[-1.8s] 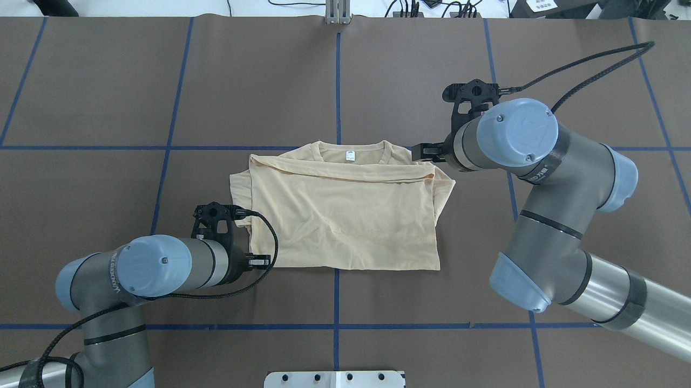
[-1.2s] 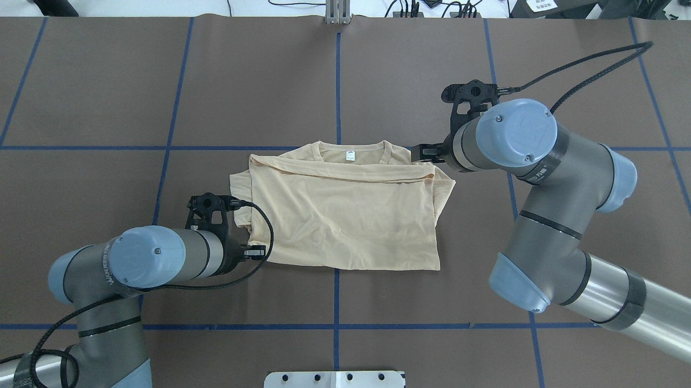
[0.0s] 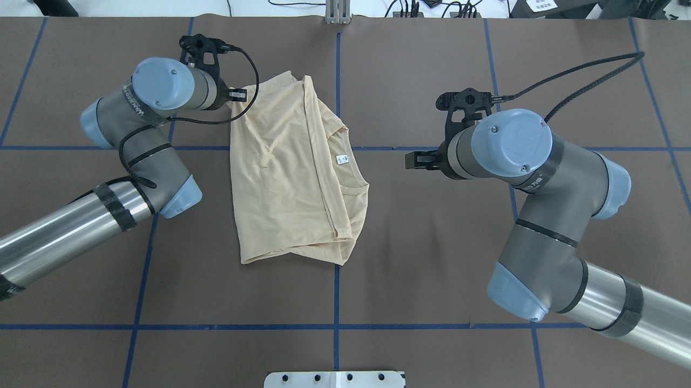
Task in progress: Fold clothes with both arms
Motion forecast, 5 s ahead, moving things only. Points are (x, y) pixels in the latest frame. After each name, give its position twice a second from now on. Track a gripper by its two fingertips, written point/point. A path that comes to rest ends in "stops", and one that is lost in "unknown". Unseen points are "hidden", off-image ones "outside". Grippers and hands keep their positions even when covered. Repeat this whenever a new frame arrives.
cream T-shirt: (294, 174) (291, 166) (289, 164) (289, 164) (289, 164) (289, 164) (289, 164) (305, 174) (320, 189) (323, 193) (327, 193)
robot's left gripper: (231, 96)/(232, 96) (245, 76)/(245, 76) (216, 77)/(238, 81) (196, 82)/(230, 88) stops
robot's right gripper: (416, 164)/(458, 163) (406, 171)/(448, 170) (364, 176)/(405, 181) (338, 182)/(369, 188) (343, 186)/(365, 190) (346, 190)/(365, 192) (357, 193)/(357, 193) (376, 202)/(377, 202) (390, 228)/(391, 228) (392, 230)/(393, 230) (398, 225)/(398, 225)

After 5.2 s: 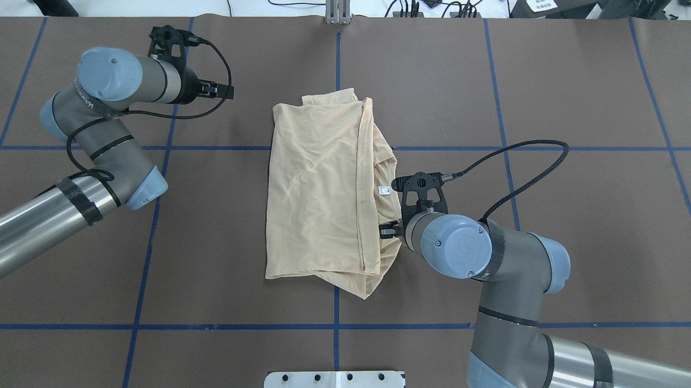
cream T-shirt: (330, 193) (331, 193) (331, 193) (331, 193) (331, 193) (331, 193) (334, 195) (338, 199) (343, 200) stops
robot's left gripper: (198, 88)/(232, 93) (198, 89)/(232, 94) (199, 90)/(232, 95) (199, 90)/(233, 95) (198, 91)/(232, 95) (199, 91)/(233, 95) (199, 91)/(233, 96) (200, 91)/(234, 96) (200, 92)/(234, 96) (201, 93)/(235, 98) (211, 96)/(245, 99)
robot's right gripper: (401, 224)/(402, 223) (383, 229)/(406, 225) (362, 249)/(403, 240) (362, 266)/(393, 252) (352, 266)/(378, 253) (360, 267)/(378, 258) (371, 262)/(371, 261) (407, 262)/(407, 262) (400, 286)/(419, 281) (387, 244)/(429, 234) (388, 203)/(430, 194)

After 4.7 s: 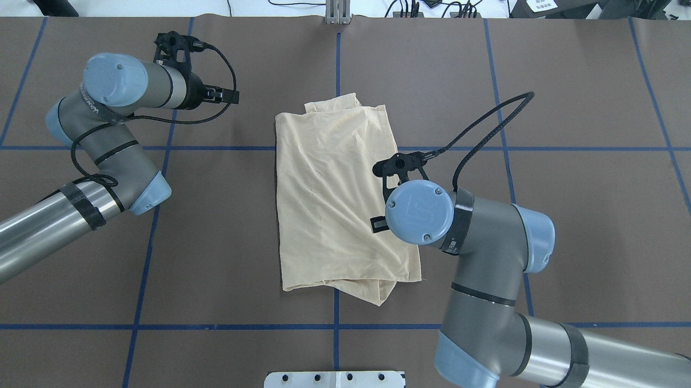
robot's left gripper: (203, 93)/(237, 98) (214, 106)/(249, 106) (231, 192)/(269, 190) (262, 272)/(299, 265) (274, 294)/(305, 288) (283, 287)/(310, 280) (280, 286)/(307, 278) (282, 287)/(307, 279) (285, 287)/(304, 280) (287, 286)/(303, 281) (298, 283)/(298, 283)
robot's right gripper: (387, 224)/(429, 213) (391, 199)/(432, 190) (403, 200)/(444, 192) (405, 200)/(446, 192) (406, 200)/(447, 192) (406, 200)/(447, 192) (406, 200)/(447, 193) (406, 200)/(448, 193) (406, 200)/(448, 193) (407, 201)/(448, 193) (405, 208)/(446, 207)

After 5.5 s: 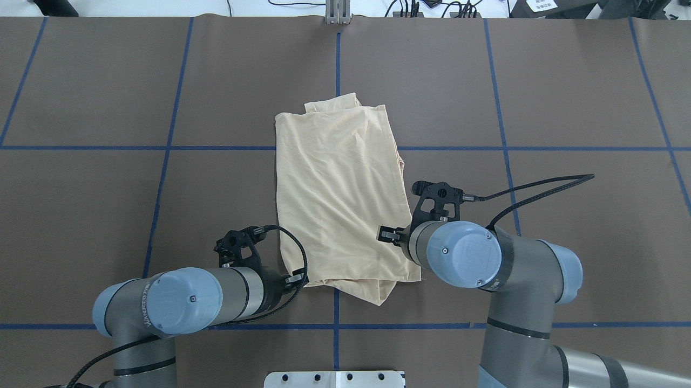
cream T-shirt: (343, 200) (343, 200) (343, 200) (343, 200) (343, 200) (343, 200) (343, 200) (343, 206) (345, 221) (346, 231) (344, 214)
robot's left gripper: (299, 282)/(300, 282) (299, 282)/(300, 282) (299, 282)/(300, 281) (299, 282)/(300, 281) (299, 282)/(300, 281) (299, 282)/(300, 281) (300, 281)/(301, 281) (305, 281)/(306, 281) (293, 294)/(294, 294) (292, 263)/(292, 263) (284, 206)/(285, 206)
robot's right gripper: (388, 234)/(420, 241) (379, 256)/(406, 264) (380, 262)/(405, 270) (382, 262)/(404, 270) (377, 261)/(394, 267) (382, 262)/(383, 262) (380, 259)/(381, 260) (379, 277)/(381, 277) (387, 306)/(389, 306) (380, 262)/(381, 262) (377, 204)/(378, 205)

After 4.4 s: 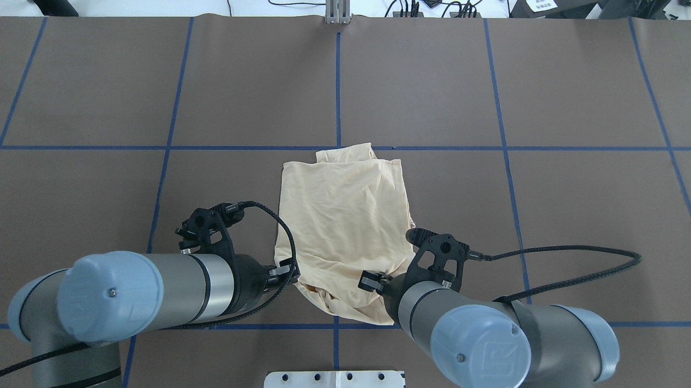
cream T-shirt: (347, 234) (344, 217) (342, 201) (344, 196) (344, 193) stops
robot's left gripper: (292, 271)/(293, 271) (285, 215)/(286, 215) (278, 169)/(279, 169) (279, 161)/(280, 161) (270, 157)/(282, 155) (237, 142)/(273, 141) (231, 139)/(269, 138) (230, 139)/(269, 138) (230, 139)/(269, 138) (231, 138)/(269, 138) (194, 142)/(234, 146)
robot's right gripper: (380, 272)/(381, 272) (377, 212)/(378, 213) (375, 177)/(377, 177) (372, 158)/(373, 158) (362, 144)/(375, 148) (334, 151)/(374, 160) (333, 190)/(359, 193) (353, 167)/(355, 168) (356, 128)/(358, 128) (350, 111)/(368, 114) (383, 111)/(423, 115)

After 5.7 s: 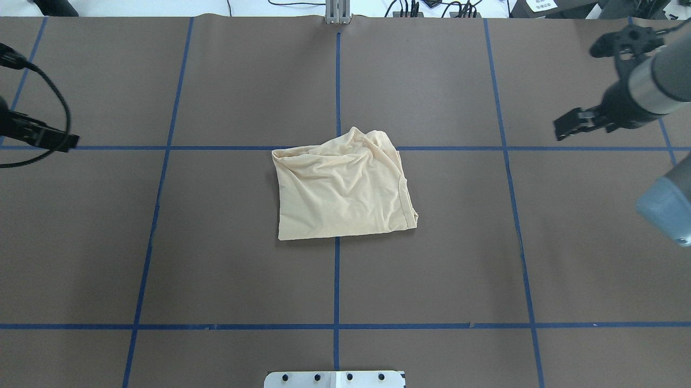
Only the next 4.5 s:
robot's left gripper: (32, 123)/(80, 142) outside outside outside outside stops
robot's right gripper: (557, 136)/(603, 129) outside outside outside outside stops

